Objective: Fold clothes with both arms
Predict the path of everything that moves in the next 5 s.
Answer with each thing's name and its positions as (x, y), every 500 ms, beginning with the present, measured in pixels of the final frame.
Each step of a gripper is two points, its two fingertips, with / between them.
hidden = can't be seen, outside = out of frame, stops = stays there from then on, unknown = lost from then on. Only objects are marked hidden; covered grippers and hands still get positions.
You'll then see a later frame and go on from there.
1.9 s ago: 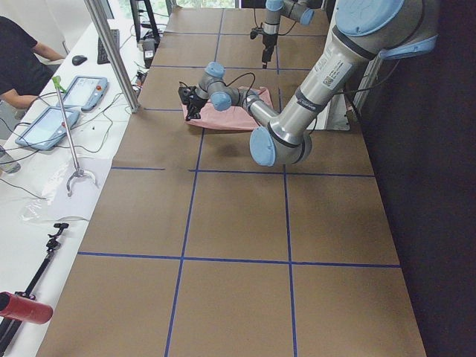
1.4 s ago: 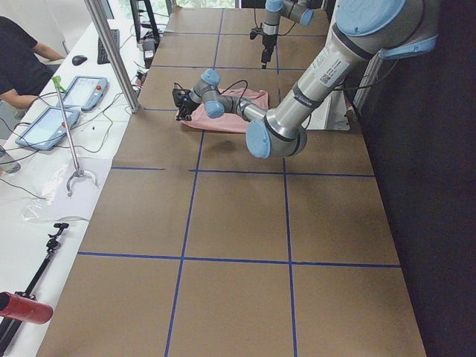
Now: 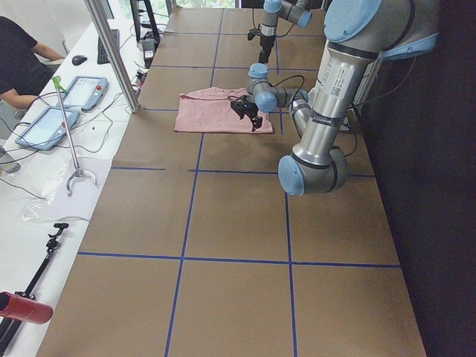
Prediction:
robot's left gripper: (251, 131)/(240, 120) (271, 132)/(260, 123) (275, 134)/(263, 125) (274, 134)/(265, 127) (270, 130)/(270, 130) (271, 128)/(270, 127) stops
robot's right gripper: (260, 70)/(265, 64) (260, 70)/(264, 64) (259, 70)/(264, 63) (259, 70)/(264, 63) (259, 70)/(264, 63) (256, 76)/(262, 69) (252, 88)/(259, 81) (253, 97)/(261, 89) (256, 99)/(264, 91) stops

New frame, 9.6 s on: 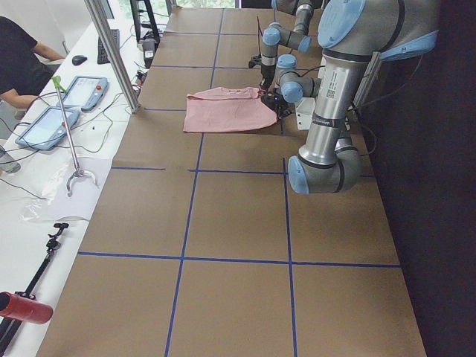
robot's left gripper: (278, 121)/(278, 121) (287, 118)/(286, 118) (274, 114)/(273, 113) (255, 113)/(255, 113) (243, 113)/(242, 112) (210, 120)/(206, 113) (205, 124)/(198, 111) (207, 122)/(199, 109) (190, 125)/(184, 111) (158, 151)/(159, 134) (156, 203)/(166, 183)
robot's right gripper: (265, 95)/(265, 94) (275, 93)/(275, 92) (263, 89)/(263, 89) (243, 90)/(243, 90) (232, 91)/(232, 91) (203, 93)/(207, 91) (189, 88)/(198, 84) (183, 78)/(191, 73) (177, 49)/(183, 43) (192, 22)/(194, 15) (221, 11)/(220, 5)

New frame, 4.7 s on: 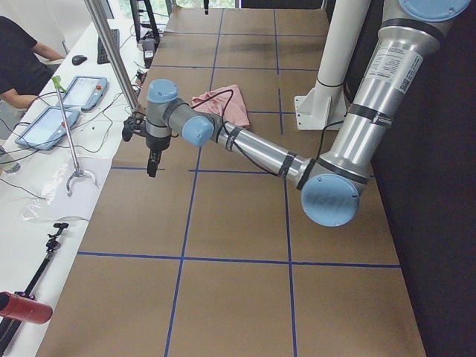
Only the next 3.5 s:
robot's left gripper: (153, 175)/(158, 157) (163, 220)/(177, 200) (185, 244)/(199, 221) (194, 253)/(206, 230) (196, 255)/(207, 231) (200, 255)/(205, 230) stops
robot's right gripper: (206, 15)/(206, 9) (229, 9)/(228, 4) (233, 9)/(232, 3) stops

